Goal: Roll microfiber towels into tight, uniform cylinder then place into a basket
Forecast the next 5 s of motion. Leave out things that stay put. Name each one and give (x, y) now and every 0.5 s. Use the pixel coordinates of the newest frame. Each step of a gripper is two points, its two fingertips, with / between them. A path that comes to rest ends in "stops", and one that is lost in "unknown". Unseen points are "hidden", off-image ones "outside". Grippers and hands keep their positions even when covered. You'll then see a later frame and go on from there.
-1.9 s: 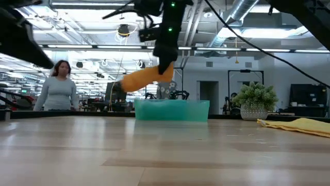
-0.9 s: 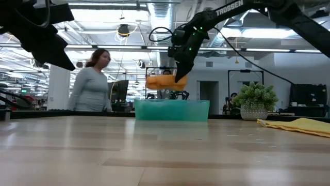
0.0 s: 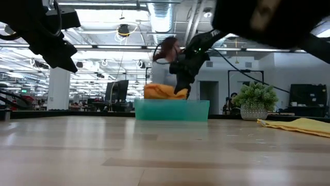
rolled orange towel: (166, 93) (164, 103) (162, 105) stops
robot's right gripper: (174, 91)/(174, 92) (173, 106)/(173, 106) (169, 111)/(169, 111) (169, 110)/(171, 110) (171, 105)/(174, 104) (173, 102)/(175, 102) (155, 88)/(158, 88) (148, 91)/(151, 91) (146, 95)/(148, 95) (144, 101)/(147, 101) (159, 83)/(160, 84)

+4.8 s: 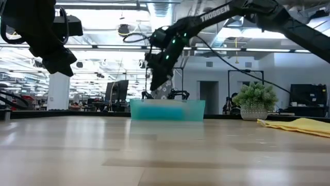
yellow microfiber towel: (302, 127) (302, 127) (302, 127) (302, 127) (302, 127) (302, 127) (292, 130) (266, 133) (241, 119) (234, 121) (234, 127)
robot's left gripper: (68, 72)/(70, 74) (68, 72)/(70, 75) (72, 71)/(74, 74) (88, 69)/(90, 72) (126, 71)/(127, 73) (142, 68)/(143, 69) (143, 68)/(143, 69) (143, 68)/(144, 68) (143, 68)/(144, 69) (147, 74)/(149, 75) (152, 83)/(153, 83)
robot's right gripper: (149, 88)/(151, 88) (173, 81)/(173, 85) (199, 76)/(199, 78) (224, 84)/(224, 85) (267, 105)/(267, 105) (304, 121)/(305, 121) (287, 134)/(289, 134) (215, 128)/(216, 128) (203, 99)/(203, 99) (219, 96)/(220, 96) (210, 126)/(211, 126)

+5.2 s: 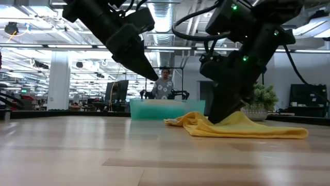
yellow microfiber towel: (233, 127) (230, 127) (228, 127) (225, 126) (222, 126) (222, 127) (222, 127) (222, 127) (213, 128) (193, 130) (172, 133)
robot's left gripper: (156, 80)/(157, 80) (154, 82)/(154, 82) (150, 84)/(149, 85) (144, 85)/(143, 88) (144, 85)/(143, 88) (157, 73)/(157, 75) (185, 79)/(187, 82) (195, 101)/(198, 103) (188, 124)/(190, 128) (162, 137)/(158, 142) (148, 100)/(141, 104)
robot's right gripper: (207, 125)/(209, 125) (201, 113)/(206, 115) (189, 99)/(193, 100) (190, 123)/(194, 123) (186, 120)/(191, 121) (196, 80)/(200, 82) (232, 69)/(234, 69) (232, 73)/(234, 72) (230, 72)/(232, 72) stops

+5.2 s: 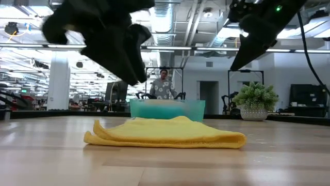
yellow microfiber towel: (164, 134) (164, 134) (164, 134) (164, 134) (164, 134) (164, 134) (165, 134) (160, 131) (153, 125) (146, 100) (140, 75)
robot's left gripper: (145, 84)/(136, 87) (115, 71)/(96, 74) (99, 85)/(76, 88) (109, 102)/(85, 110) (107, 123)/(85, 136) (116, 131)/(97, 142) (114, 132)/(97, 142) (112, 133)/(106, 137) (96, 130)/(96, 130) (89, 94)/(88, 95) (82, 35)/(81, 35)
robot's right gripper: (231, 70)/(233, 70) (239, 70)/(236, 69) (230, 70)/(223, 69) (233, 62)/(223, 65) (234, 107)/(215, 100) (238, 129)/(215, 120) (233, 158)/(212, 144) (213, 147)/(210, 145) (220, 139)/(219, 138) (208, 78)/(207, 78) (201, 14)/(200, 14)

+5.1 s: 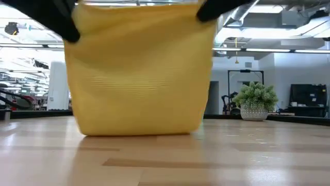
yellow microfiber towel: (139, 70) (139, 92) (137, 108) (136, 114) (137, 117) (139, 119) (142, 122) stops
robot's left gripper: (81, 39)/(80, 39) (102, 67)/(102, 67) (104, 94)/(104, 94) (107, 106)/(107, 106) (103, 109)/(101, 112) (108, 99)/(104, 106) (111, 83)/(108, 89) (112, 84)/(107, 91) (113, 103)/(107, 111) (121, 103)/(114, 110) (124, 108)/(115, 119)
robot's right gripper: (197, 20)/(196, 20) (176, 69)/(176, 69) (177, 89)/(177, 89) (171, 95)/(171, 94) (171, 109)/(171, 108) (178, 114)/(179, 109) (186, 98)/(186, 93) (232, 87)/(226, 80) (204, 92)/(201, 86) (185, 88)/(185, 84) (184, 120)/(180, 107)

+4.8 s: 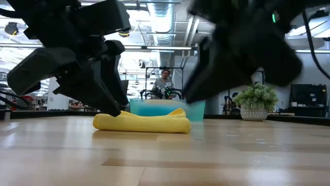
yellow microfiber towel: (143, 122) (143, 122) (143, 123) (144, 124) (140, 125) (139, 124) (142, 121) (144, 118) (149, 120) (151, 123) (151, 123)
robot's left gripper: (125, 105)/(117, 115) (120, 112)/(111, 123) (115, 122)/(108, 132) (108, 132)/(107, 133) (95, 133)/(94, 133) (85, 132)/(85, 132) (82, 112)/(81, 112) (98, 116)/(97, 116) (99, 117)/(90, 117) (89, 107)/(74, 110) (105, 104)/(84, 108)
robot's right gripper: (184, 100)/(181, 92) (176, 128)/(174, 116) (175, 132)/(175, 124) (175, 132)/(174, 132) (177, 132)/(177, 132) (185, 112)/(184, 112) (192, 104)/(192, 105) (189, 120)/(189, 120) (196, 118)/(196, 119) stops

